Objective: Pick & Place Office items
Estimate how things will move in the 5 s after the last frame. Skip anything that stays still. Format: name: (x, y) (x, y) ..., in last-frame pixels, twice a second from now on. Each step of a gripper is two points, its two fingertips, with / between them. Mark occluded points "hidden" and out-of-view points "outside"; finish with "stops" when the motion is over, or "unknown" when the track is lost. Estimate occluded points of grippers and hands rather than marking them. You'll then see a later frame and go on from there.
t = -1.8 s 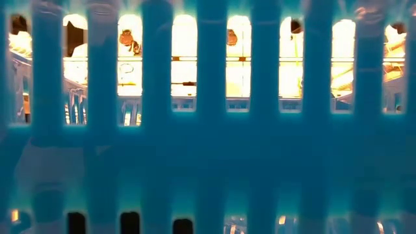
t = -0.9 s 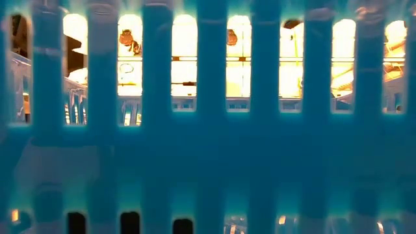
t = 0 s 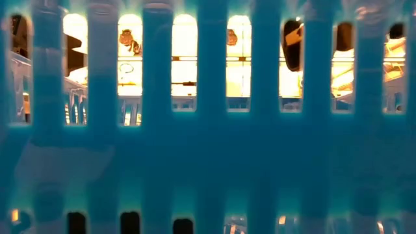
blue plastic basket: (202, 130) (202, 130) (202, 130) (202, 130) (204, 130) (212, 131) stops
purple office item: hidden hidden hidden hidden (244, 76) (255, 183) (260, 226) stops
right gripper: (278, 45)/(292, 69) (311, 45)/(322, 65) (307, 41)/(320, 60) (281, 28)/(293, 44) (255, 28)/(269, 40) (282, 51)/(299, 62) outside (257, 26)/(280, 23) (279, 45)/(303, 62) (292, 68)/(314, 92) (278, 88)/(300, 98)

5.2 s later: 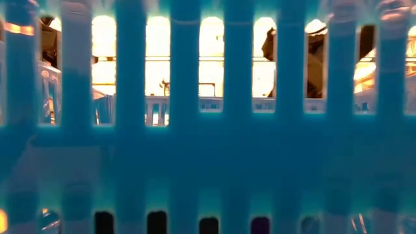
right gripper: (269, 96)/(292, 101) (263, 89)/(281, 98) (258, 82)/(269, 96) (263, 83)/(274, 98) (277, 90)/(291, 102) (290, 96)/(309, 106) (317, 104)/(336, 107) (327, 106)/(346, 107) (333, 107)/(354, 107) (337, 107)/(359, 107) (338, 108)/(359, 108)

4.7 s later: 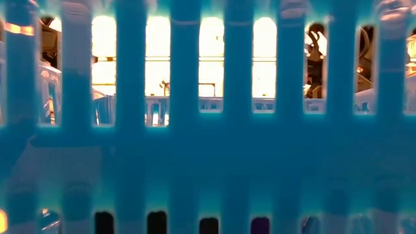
red office item: hidden hidden hidden hidden hidden hidden (276, 84) (265, 60) (244, 39) (224, 43) (218, 62)
right gripper: (338, 107)/(361, 107) (338, 109)/(358, 109) (338, 109)/(356, 109) (338, 109)/(353, 109) (338, 109)/(351, 109) (333, 105)/(346, 106) (290, 82)/(298, 91) (259, 52)/(267, 62) (238, 32)/(245, 42) (220, 36)/(229, 46) (210, 55)/(224, 64)

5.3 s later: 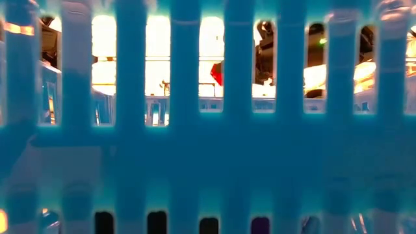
red office item: (224, 74) (222, 82) (220, 90) hidden hidden hidden hidden hidden hidden hidden hidden
right gripper: (216, 68)/(229, 75) (213, 76)/(228, 82) (210, 85)/(228, 88) (206, 94)/(224, 97) (201, 102)/(220, 106) (200, 104)/(220, 109) (200, 104)/(220, 109) (197, 103)/(222, 109) (195, 102)/(223, 109) (193, 90)/(217, 103) (191, 63)/(197, 86)

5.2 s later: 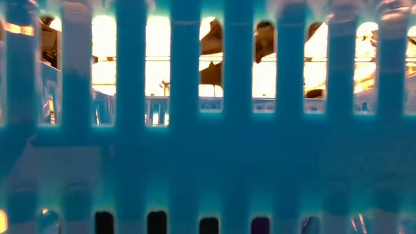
right gripper: (190, 52)/(190, 79) (239, 81)/(254, 101) (263, 104)/(286, 110) (266, 106)/(289, 112) (269, 109)/(292, 113) (270, 109)/(292, 114) (270, 109)/(292, 114) (272, 109)/(292, 114) (274, 110)/(290, 114) (274, 110)/(290, 114) (268, 109)/(282, 113)

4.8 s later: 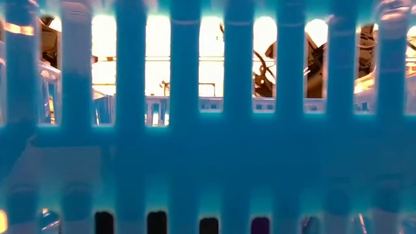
multicolored sticky note pad: hidden hidden hidden hidden (224, 82) (225, 65) (226, 51) (225, 51) (225, 51) (224, 53) (220, 66)
left gripper: (82, 44)/(98, 60) (82, 44)/(98, 60) (82, 44)/(98, 60) (82, 44)/(98, 60) (82, 44)/(98, 60) (82, 44)/(98, 60) (82, 44)/(98, 60) (82, 44)/(98, 60) (85, 42)/(99, 60) (103, 32)/(109, 60) (120, 49)/(121, 82)
right gripper: (274, 110)/(290, 114) (258, 107)/(271, 111) (246, 104)/(256, 109) (244, 101)/(254, 107) (237, 78)/(243, 88) (234, 59)/(239, 70) (231, 44)/(237, 56) (231, 45)/(236, 56) (231, 44)/(236, 56) (231, 49)/(236, 59) (229, 64)/(233, 73)

